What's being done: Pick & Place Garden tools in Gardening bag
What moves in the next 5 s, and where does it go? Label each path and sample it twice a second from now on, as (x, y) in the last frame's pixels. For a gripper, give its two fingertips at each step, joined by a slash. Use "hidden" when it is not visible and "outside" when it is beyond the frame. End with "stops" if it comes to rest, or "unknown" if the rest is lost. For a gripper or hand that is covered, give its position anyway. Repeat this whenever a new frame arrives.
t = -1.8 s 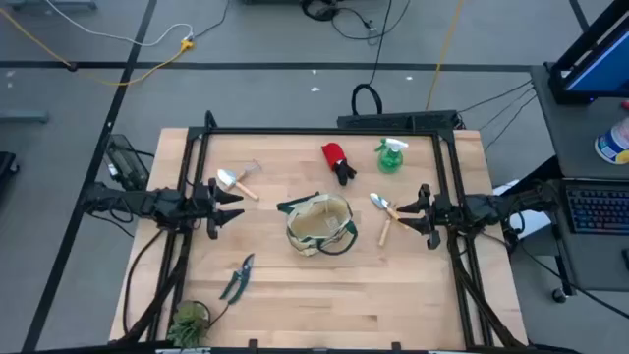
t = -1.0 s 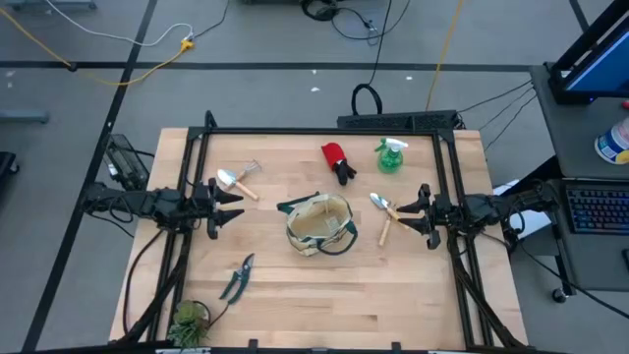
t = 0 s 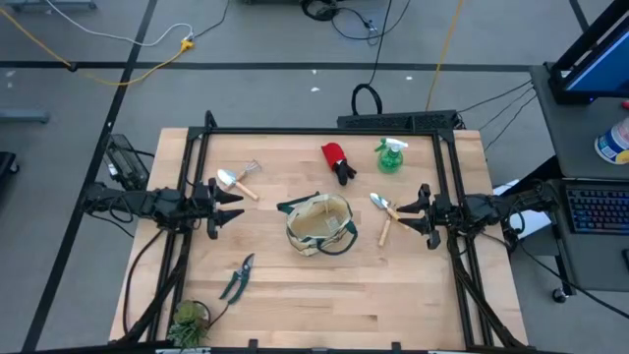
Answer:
robot's left gripper: (244, 199)/(244, 211) (244, 199)/(244, 211) (244, 199)/(244, 211) (240, 186)/(241, 195) (223, 164)/(223, 175) (233, 153)/(241, 164) (242, 159)/(250, 169) (252, 166)/(256, 181) (257, 161)/(263, 183) (259, 156)/(267, 180) (277, 139)/(288, 163)
robot's right gripper: (398, 220)/(397, 211) (398, 220)/(397, 211) (398, 220)/(397, 211) (399, 219)/(397, 211) (402, 196)/(402, 189) (404, 188)/(406, 182) stops

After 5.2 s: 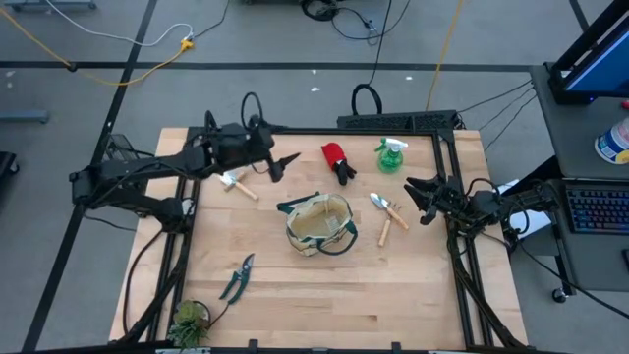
robot's left gripper: (289, 127)/(301, 152) (318, 124)/(326, 150) (328, 123)/(335, 147) (331, 134)/(335, 157) (333, 142)/(335, 165) (335, 141)/(333, 164) (334, 151)/(331, 173) (335, 152)/(330, 174) (332, 148)/(329, 170) stops

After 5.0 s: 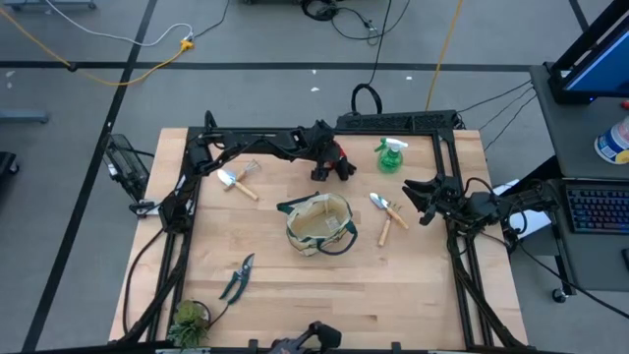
red and black gloves: (338, 160) (338, 162) (335, 158) (329, 134) (321, 160) (319, 191) (325, 208) (321, 216) (318, 223) stops
robot's left gripper: (335, 146)/(333, 168) (339, 154)/(335, 167) (331, 152)/(331, 155) (328, 128)/(329, 130) (312, 147)/(314, 148) (314, 191)/(315, 192) (323, 204)/(324, 205) (311, 214)/(312, 214) (313, 218)/(314, 218) (314, 224)/(315, 224) (312, 224)/(317, 226)

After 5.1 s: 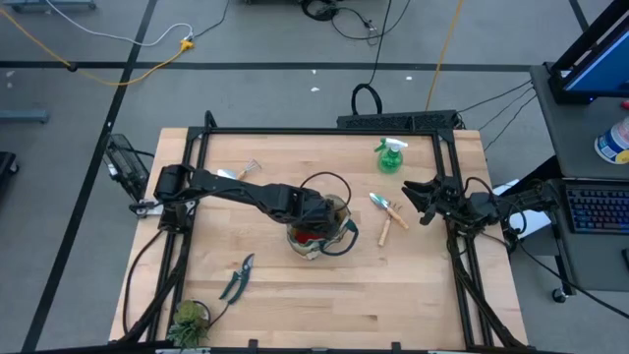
robot's left gripper: (312, 224)/(318, 227) (312, 227)/(326, 234) (316, 224)/(332, 233) (321, 195)/(335, 206) (309, 171)/(321, 187) (291, 175)/(301, 190) (262, 177)/(269, 192) (247, 176)/(252, 192) stops
robot's right gripper: (402, 188)/(404, 183) (402, 188)/(404, 183) (403, 188)/(405, 182) (411, 175)/(416, 168) (411, 175)/(417, 166) (402, 173)/(409, 163) (392, 159)/(403, 146) (385, 156)/(395, 141) (391, 156)/(397, 141) stops

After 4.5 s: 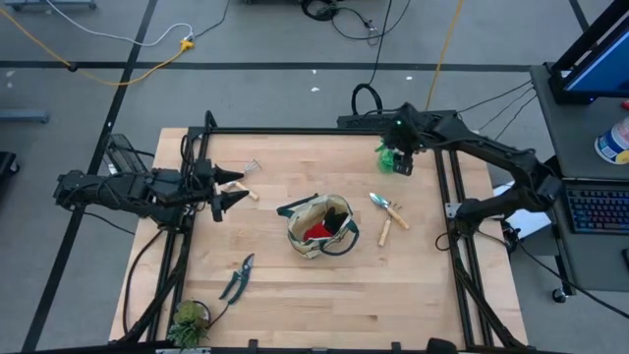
green spray bottle: (390, 156) (390, 154) (389, 152) (384, 149) (361, 145) (341, 175) (329, 207) (331, 211) stops
robot's right gripper: (394, 156)/(398, 141) (391, 154)/(395, 138) (390, 153)/(393, 145) (387, 146)/(388, 144) (371, 139)/(372, 136) (355, 171)/(355, 169) (342, 196)/(341, 193) (341, 201)/(340, 198) (337, 208)/(336, 205) (335, 212)/(334, 207) (338, 210)/(335, 197)

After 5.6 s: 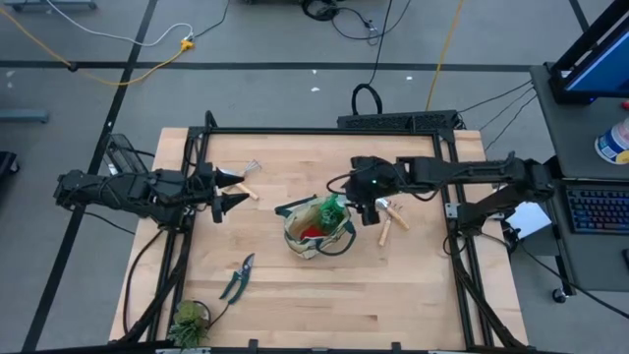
robot's right gripper: (345, 204)/(343, 189) (358, 197)/(358, 181) (383, 203)/(386, 189) (398, 206)/(404, 193) (407, 212)/(413, 200) (410, 222)/(416, 210) (405, 225)/(411, 214) (403, 227)/(409, 216) (405, 229)/(411, 219) stops

